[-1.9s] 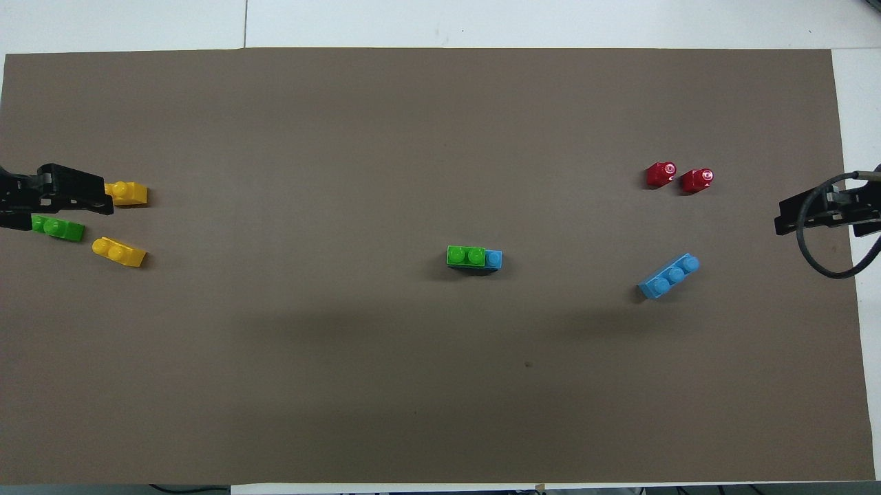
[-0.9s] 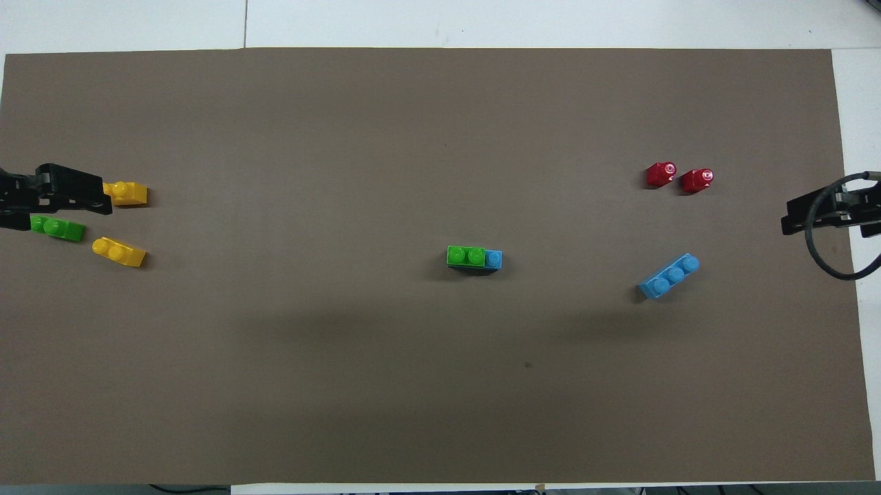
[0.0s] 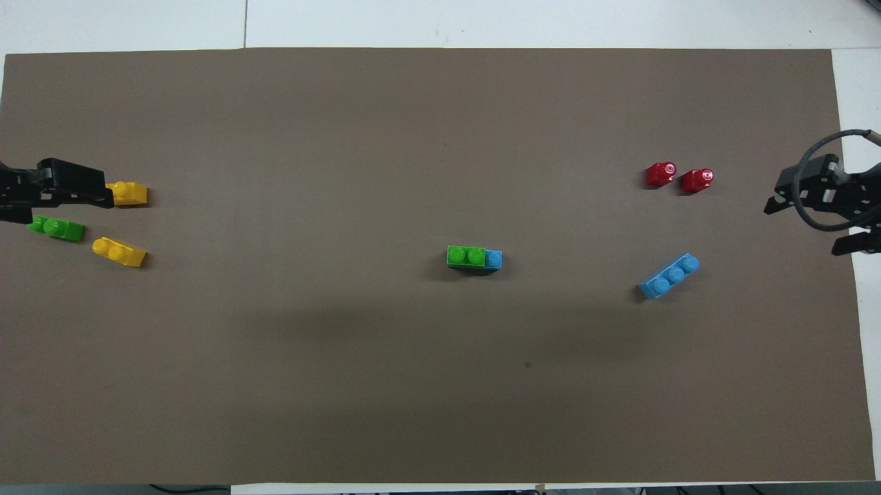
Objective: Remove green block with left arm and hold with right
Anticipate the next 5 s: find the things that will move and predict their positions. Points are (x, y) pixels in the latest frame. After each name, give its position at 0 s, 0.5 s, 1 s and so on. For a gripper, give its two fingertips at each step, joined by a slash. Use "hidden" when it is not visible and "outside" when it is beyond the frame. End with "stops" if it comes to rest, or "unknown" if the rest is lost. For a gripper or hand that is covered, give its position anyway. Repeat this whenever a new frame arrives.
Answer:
robot's left gripper: (104, 198)/(27, 213) (104, 196)/(27, 211) (98, 197)/(21, 213) (101, 198)/(25, 214) (106, 198)/(29, 213) (108, 196)/(32, 210) (107, 195)/(30, 210) (134, 187)/(62, 220) (226, 198)/(170, 251) (280, 230)/(238, 292) (329, 234)/(311, 303)
robot's right gripper: (835, 245)/(771, 208) (738, 287)/(711, 222) (673, 291)/(661, 228) (634, 291)/(626, 229) (590, 289)/(586, 230) (561, 301)/(557, 245) (545, 294)/(543, 241) (531, 289)/(531, 238) (508, 291)/(509, 241) (497, 286)/(499, 238) (491, 284)/(494, 236)

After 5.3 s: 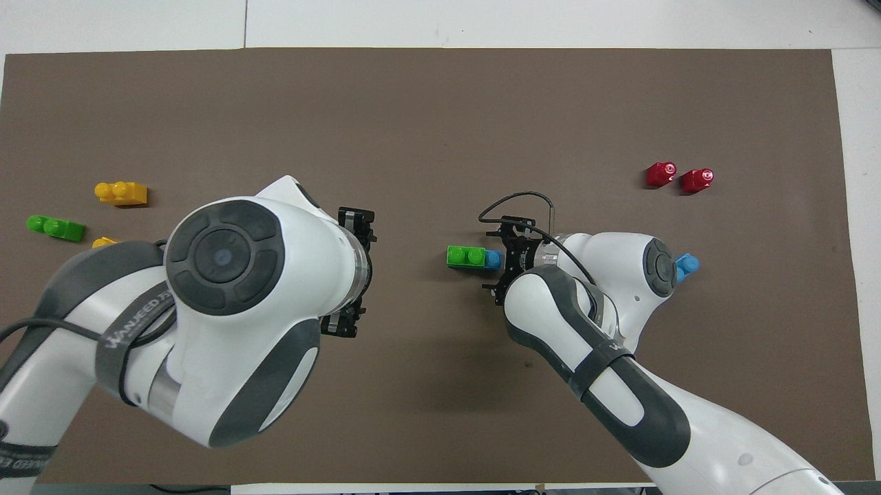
robot's left gripper: (365, 239)/(354, 305) (393, 217)/(393, 278) (401, 210)/(405, 267) (414, 199)/(420, 253) (428, 194)/(436, 247) (452, 205)/(461, 258) (456, 214)/(465, 264) (455, 221)/(462, 266) (460, 233)/(464, 259) (461, 236)/(463, 255) (446, 212)/(450, 233)
robot's right gripper: (487, 283)/(490, 236) (485, 278)/(487, 239) (483, 265)/(484, 248) (484, 262)/(485, 245) stops

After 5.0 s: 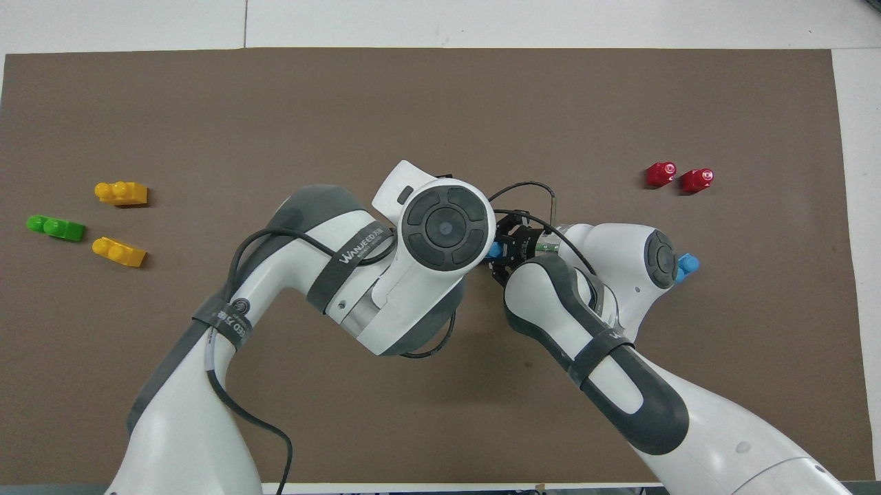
green block: hidden hidden (335, 216) (251, 209) (191, 212) (177, 218) (186, 221) (195, 223) stops
long blue block: (480, 249) (482, 248) (531, 241) (598, 244) (638, 242) (633, 242) (630, 239) stops
robot's left gripper: (449, 213)/(453, 234) (404, 214)/(405, 236) (330, 203)/(325, 225) (243, 196)/(233, 215) (188, 198)/(176, 215) (178, 204)/(166, 220) (187, 206)/(177, 222) (194, 209)/(185, 225) (199, 198)/(177, 234) (170, 166)/(130, 202) (111, 150)/(48, 174)
robot's right gripper: (484, 257)/(486, 240) (488, 256)/(489, 239) (538, 248)/(537, 230) (612, 249)/(608, 232) (643, 247)/(639, 229) (640, 244)/(635, 227) (637, 244)/(633, 227) (644, 254)/(633, 209) (646, 243)/(635, 196) (683, 213)/(664, 163) (739, 181)/(698, 140)

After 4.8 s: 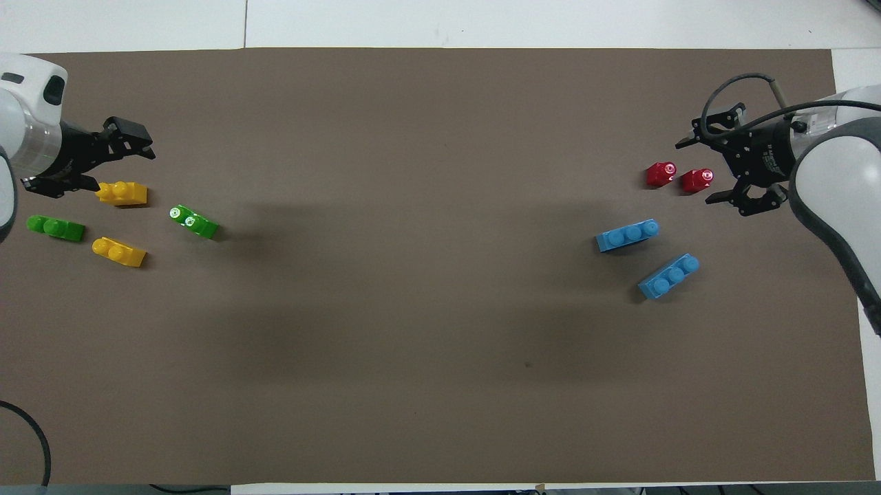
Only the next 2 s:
robot's left gripper: (143, 151)/(90, 180) (74, 178)/outside (54, 209)/outside (76, 205)/outside (82, 219)/(4, 235)
robot's right gripper: (712, 193)/(682, 143) (751, 181)/(696, 152) (748, 174)/(687, 163) (794, 209)/(727, 203) (824, 211)/(751, 209)

